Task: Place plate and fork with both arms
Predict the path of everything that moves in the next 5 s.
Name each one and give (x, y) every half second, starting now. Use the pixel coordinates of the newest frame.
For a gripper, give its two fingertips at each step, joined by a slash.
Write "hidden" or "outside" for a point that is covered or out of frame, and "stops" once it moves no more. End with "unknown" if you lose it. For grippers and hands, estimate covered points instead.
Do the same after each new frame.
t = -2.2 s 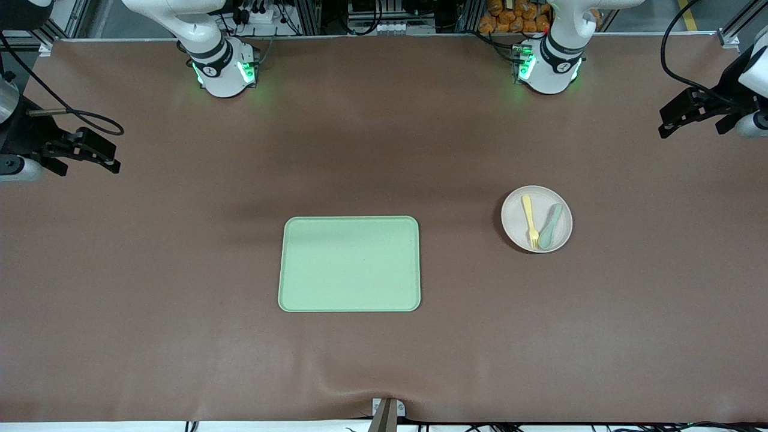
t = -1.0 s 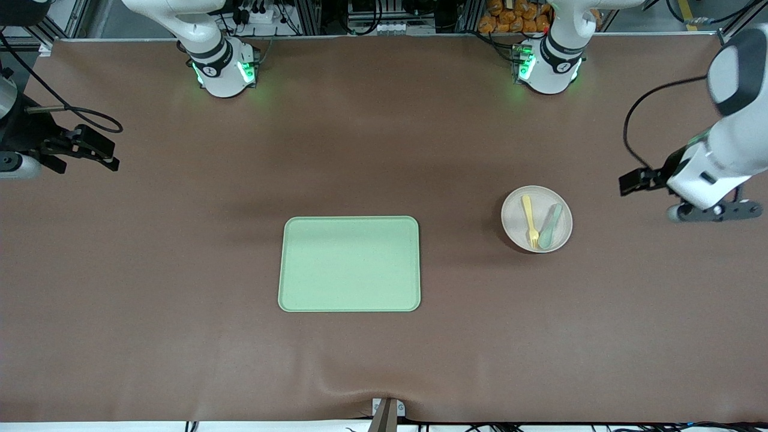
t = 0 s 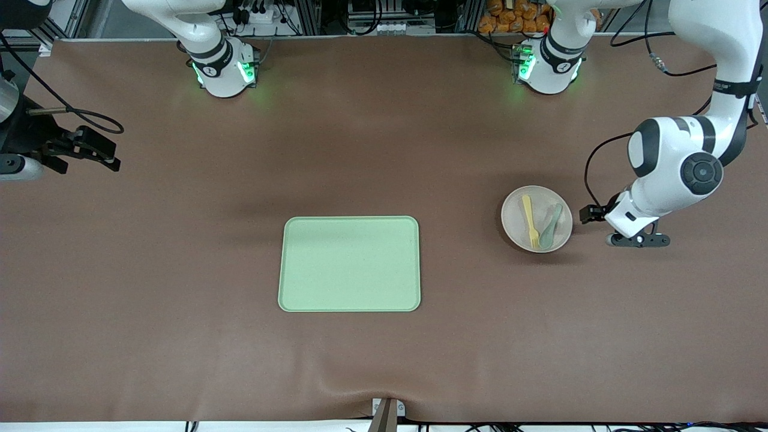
round beige plate: (536, 218) (536, 218) (536, 218) (536, 218) (534, 223) (527, 232) (505, 240) (475, 249) (444, 258) (415, 260) (387, 258)
yellow fork: (530, 221) (530, 221) (530, 221) (530, 221) (529, 226) (523, 234) (502, 243) (471, 252) (440, 262) (411, 263) (384, 260)
pale green spoon: (551, 226) (551, 226) (551, 226) (551, 226) (550, 228) (545, 235) (523, 243) (493, 252) (463, 260) (433, 263) (404, 262)
robot's left gripper: (584, 221)/(614, 222) (570, 225)/(591, 227) (564, 229)/(582, 232) (562, 233)/(576, 237) (563, 236)/(568, 238) (562, 240)/(564, 241) (551, 252)/(553, 252) (527, 256)/(528, 256) (484, 266)/(485, 267) (437, 270)/(438, 270) (419, 265)/(421, 265)

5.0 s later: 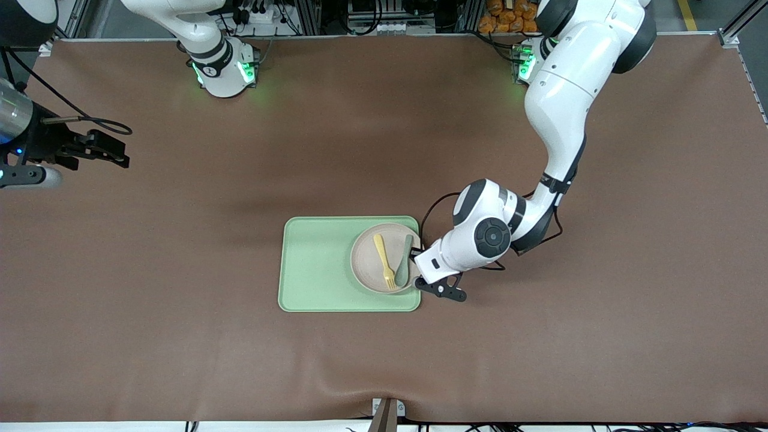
robot's left gripper: (419, 265)/(421, 265) (411, 263)/(413, 263) (409, 265)/(410, 266) (397, 262)/(414, 269) (399, 267)/(432, 279) (489, 242)/(531, 253) (583, 215)/(631, 219) (651, 195)/(703, 190) (679, 187)/(729, 178) (671, 183)/(722, 174) (671, 179)/(722, 170)
robot's right gripper: (80, 165)/(126, 163) (107, 165)/(153, 161) (134, 175)/(179, 171) (160, 193)/(204, 187) (204, 215)/(247, 208) (297, 240)/(337, 229) (328, 255)/(365, 246) (342, 256)/(376, 247) (347, 258)/(378, 250) (354, 257)/(377, 250) (357, 257)/(377, 251)

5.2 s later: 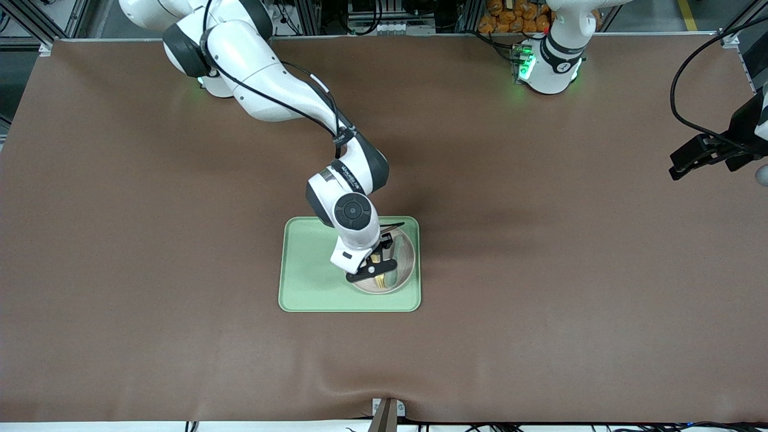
yellow fork: (374, 260) (374, 260) (373, 261) (374, 263) (345, 274) (324, 273) (312, 269) stops
robot's left gripper: (674, 176)/(726, 167) (673, 173)/(726, 164) (680, 166)/(732, 157) (686, 164)/(738, 154) (686, 164)/(739, 154) (686, 164)/(739, 155) (686, 164)/(738, 155) (686, 164)/(738, 155) (690, 164)/(739, 155) (681, 162)/(730, 154) (667, 152)/(717, 146)
robot's right gripper: (357, 257)/(376, 251) (360, 256)/(375, 252) (364, 256)/(372, 254) (366, 256)/(373, 254) (340, 266)/(347, 265) (309, 272)/(316, 271) (306, 259)/(313, 259) (304, 256)/(318, 256) (277, 257)/(310, 260) (245, 257)/(278, 264) (210, 244)/(245, 250)

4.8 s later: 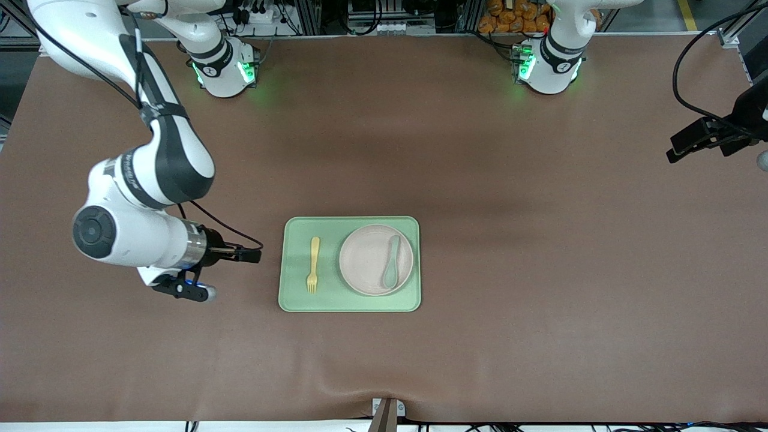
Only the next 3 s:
robot's left gripper: (671, 159)/(720, 152) (664, 147)/(715, 141) (655, 145)/(705, 140) (657, 142)/(707, 138) stops
robot's right gripper: (223, 249)/(257, 256) (184, 225)/(222, 231) (153, 165)/(196, 170) (113, 157)/(159, 160) (105, 169)/(150, 173) (99, 165)/(146, 168) (75, 170)/(124, 170)

